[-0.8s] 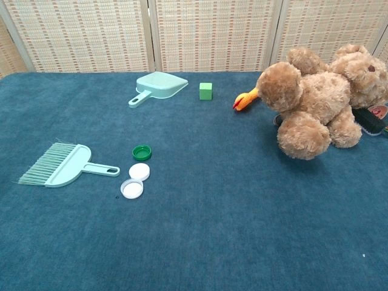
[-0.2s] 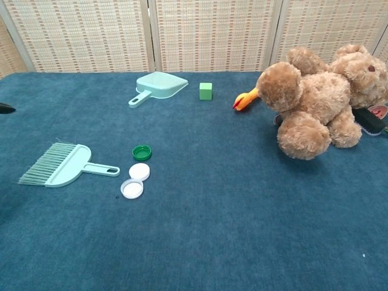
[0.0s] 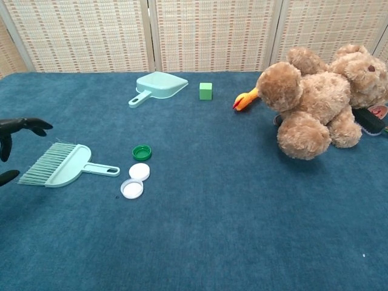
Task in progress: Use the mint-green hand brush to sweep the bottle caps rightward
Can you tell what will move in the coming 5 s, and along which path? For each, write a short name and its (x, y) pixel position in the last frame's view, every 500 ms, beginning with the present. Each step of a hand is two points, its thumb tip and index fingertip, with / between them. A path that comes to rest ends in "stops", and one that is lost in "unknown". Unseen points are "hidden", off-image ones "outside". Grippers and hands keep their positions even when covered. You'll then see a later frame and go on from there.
mint-green hand brush: (65, 165) (65, 165) (65, 165) (65, 165) (65, 166) (67, 159) (74, 147) (91, 148) (113, 154) (127, 160) (145, 163)
white bottle cap: (139, 172) (139, 172) (139, 172) (139, 172) (139, 172) (139, 172) (139, 172) (139, 172) (139, 172) (139, 172) (157, 173)
translucent white bottle cap: (132, 189) (132, 189) (132, 189) (132, 189) (132, 189) (132, 189) (132, 189) (132, 189) (132, 189) (132, 189) (150, 192)
black and silver robot hand: (19, 172)/(52, 127) (62, 175)/(88, 144) (87, 177)/(108, 155) (94, 178)/(110, 162) (95, 174)/(106, 162) (94, 156)/(101, 144) (89, 127)/(96, 117) (97, 124)/(105, 114) (121, 134)/(127, 123) (136, 140)/(142, 129) (154, 141)/(161, 129)

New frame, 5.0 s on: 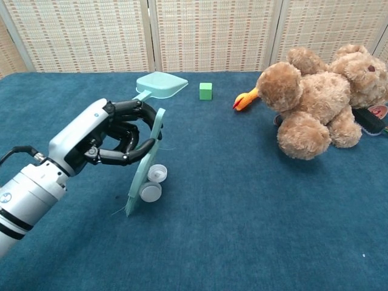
mint-green hand brush: (145, 163) (162, 162) (169, 154) (131, 126) (141, 137) (154, 147) (179, 157) (190, 158) (120, 152) (72, 165) (64, 169)
green bottle cap: hidden hidden (142, 153) (142, 153) (146, 153) (153, 156) hidden hidden (195, 165) stops
white bottle cap: (157, 173) (177, 178) (193, 181) stops
translucent white bottle cap: (150, 192) (172, 197) (189, 202) stops
black and silver robot hand: (154, 141)/(161, 129) (173, 140)/(180, 127) (181, 133)/(187, 121) (143, 107)/(147, 99) (156, 119)/(161, 112) (173, 132)/(177, 124) (201, 143)/(207, 133) (214, 146)/(221, 134) (144, 152)/(153, 140) (101, 168)/(117, 150) (91, 159)/(113, 117)

